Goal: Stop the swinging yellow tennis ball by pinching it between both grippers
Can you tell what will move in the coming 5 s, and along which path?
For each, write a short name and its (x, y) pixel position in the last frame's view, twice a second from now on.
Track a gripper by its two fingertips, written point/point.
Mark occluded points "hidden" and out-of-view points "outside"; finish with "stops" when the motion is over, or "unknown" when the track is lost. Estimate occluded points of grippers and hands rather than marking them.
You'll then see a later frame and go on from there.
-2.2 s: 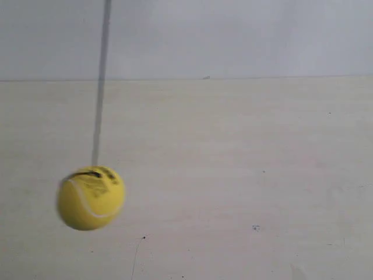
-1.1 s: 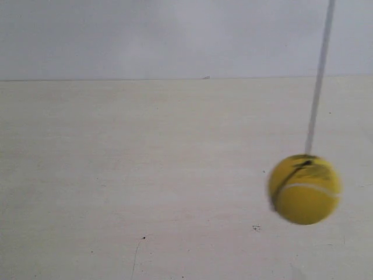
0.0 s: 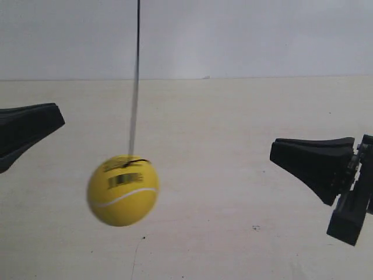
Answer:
yellow tennis ball: (123, 191) (163, 164) (169, 172) (171, 187) (186, 201) (200, 216) (206, 207) (181, 214) (179, 226) (196, 226) (194, 210)
robot's left gripper: (57, 111)/(58, 112) (109, 162)/(109, 164) (117, 170)/(118, 172) (144, 177)/(145, 180) (149, 182)/(150, 185) (149, 184)/(150, 187) (150, 190)/(151, 194) (150, 189)/(151, 192) (149, 182)/(150, 185) (152, 203)/(152, 207) (152, 208)/(152, 211)
robot's right gripper: (272, 149)/(272, 149) (263, 158)/(263, 158) (242, 171)/(242, 171) (228, 175)/(228, 175) (218, 182)/(218, 182) (214, 190)/(214, 190) (219, 188)/(219, 188) (229, 179)/(229, 179) (214, 197)/(214, 197) (212, 204)/(212, 204) (223, 193)/(223, 193)

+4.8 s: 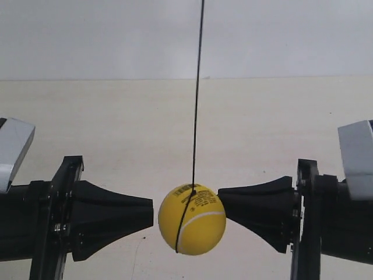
yellow tennis ball: (192, 219) (198, 196) (198, 223) (196, 214) (195, 206) (193, 207) (193, 224) (196, 229) (192, 214) (193, 205) (194, 203)
robot's left gripper: (152, 208)/(152, 211) (151, 203)/(152, 206) (150, 190)/(151, 194) (150, 190)/(151, 194) (152, 201)/(152, 204) (152, 201)/(152, 205) (152, 201)/(152, 204) (152, 201)/(152, 204) (152, 207)/(153, 211) (154, 199)/(154, 202) (163, 197)/(164, 201)
robot's right gripper: (216, 199)/(216, 199) (226, 185)/(226, 185) (224, 200)/(224, 200) (222, 206)/(222, 206) (222, 206)/(222, 206) (222, 206)/(222, 206) (222, 206)/(222, 206) (222, 206)/(222, 206) (222, 207)/(222, 207) (221, 210)/(221, 210) (221, 210)/(221, 210)

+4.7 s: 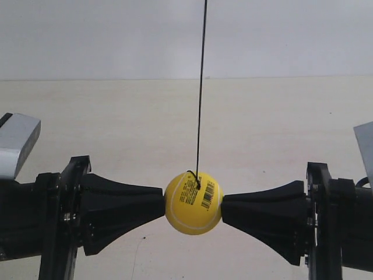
yellow tennis ball: (194, 203) (194, 202) (196, 204) (204, 216) (213, 227) (205, 226) (197, 218) (211, 249) (223, 276) (217, 271) (220, 277)
robot's left gripper: (163, 198)/(164, 202) (163, 197)/(164, 200) (163, 197)/(164, 200) (163, 197)/(164, 200) (160, 189)/(161, 191) (100, 133)/(102, 134) outside outside outside outside outside
robot's right gripper: (221, 210)/(221, 210) (221, 210)/(221, 210) (221, 210)/(221, 210) (221, 210)/(221, 210) (262, 176)/(262, 176) (299, 153)/(299, 153) (350, 132)/(350, 132) outside stops

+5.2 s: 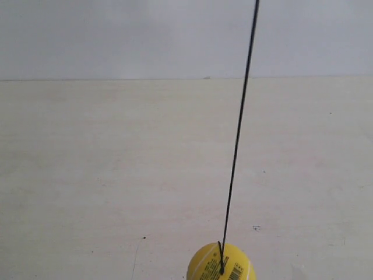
yellow tennis ball: (221, 279) (217, 276) (212, 273) (208, 269) (209, 272) (211, 275) (217, 278) (220, 279) (217, 279) (213, 279) (211, 279)

